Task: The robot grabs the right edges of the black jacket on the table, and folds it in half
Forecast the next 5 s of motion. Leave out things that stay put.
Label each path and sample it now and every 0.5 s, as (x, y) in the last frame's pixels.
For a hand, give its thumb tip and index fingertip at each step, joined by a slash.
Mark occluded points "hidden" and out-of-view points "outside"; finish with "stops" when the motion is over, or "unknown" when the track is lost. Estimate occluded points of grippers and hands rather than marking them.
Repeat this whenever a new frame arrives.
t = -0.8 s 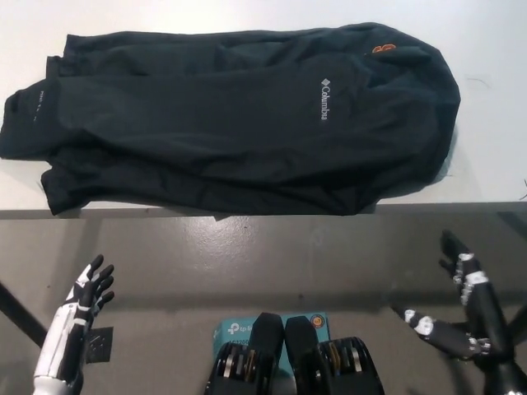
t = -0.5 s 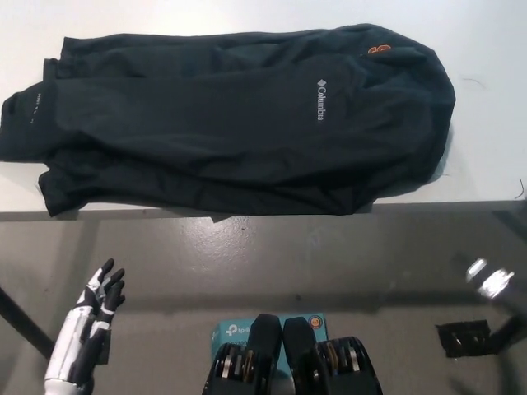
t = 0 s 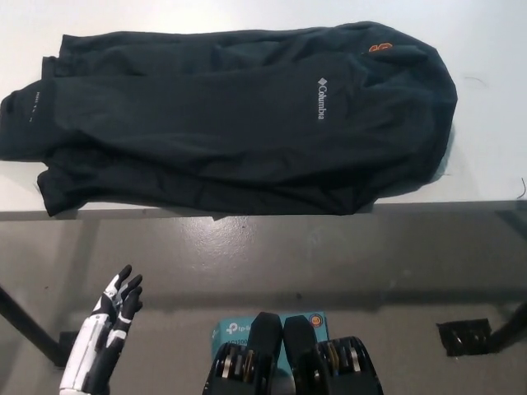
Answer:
black jacket: (239, 120) (239, 120) (239, 120) (237, 119) (236, 119) (227, 119) (187, 121) (186, 117) (238, 111) (288, 105) (244, 105)
left robot hand: (137, 290)/(128, 267) (135, 298)/(132, 266) (119, 298)/(124, 262) (114, 297)/(118, 260) (106, 296)/(113, 259) (102, 300)/(111, 262) (100, 301)/(110, 263) (95, 302)/(107, 263) (89, 301)/(106, 263) (89, 295)/(105, 253) (85, 292)/(104, 251)
right robot hand: outside (441, 81)/(470, 59) (431, 77)/(451, 58) (430, 93)/(446, 77) (421, 104)/(435, 88) (393, 113)/(410, 100) (328, 128)/(351, 117) (326, 118)/(349, 108) (417, 65)/(435, 59) (506, 2)/(520, 5) outside

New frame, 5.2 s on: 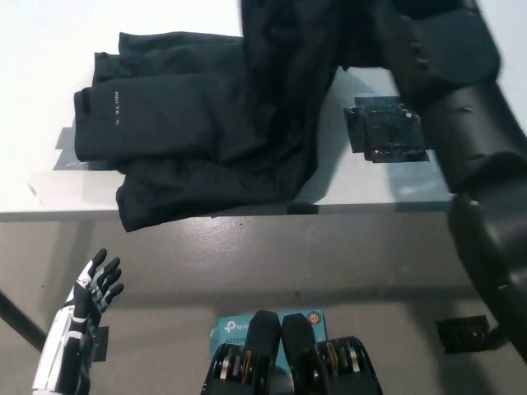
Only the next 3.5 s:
black jacket: (226, 105) (201, 103) (198, 111) (202, 114) (203, 114) (203, 114) (203, 114) (197, 114)
left robot hand: (84, 290)/(104, 250) (87, 285)/(105, 242) (113, 274)/(111, 230) (126, 271)/(121, 230) (138, 249)/(129, 219) (127, 240)/(132, 210) (137, 246)/(133, 224) (136, 281)/(128, 258)
right robot hand: outside (136, 4)/(132, 0) (137, 91)/(128, 61) (154, 160)/(152, 105) outside outside (317, 22)/(364, 0) (427, 312)/(472, 227)

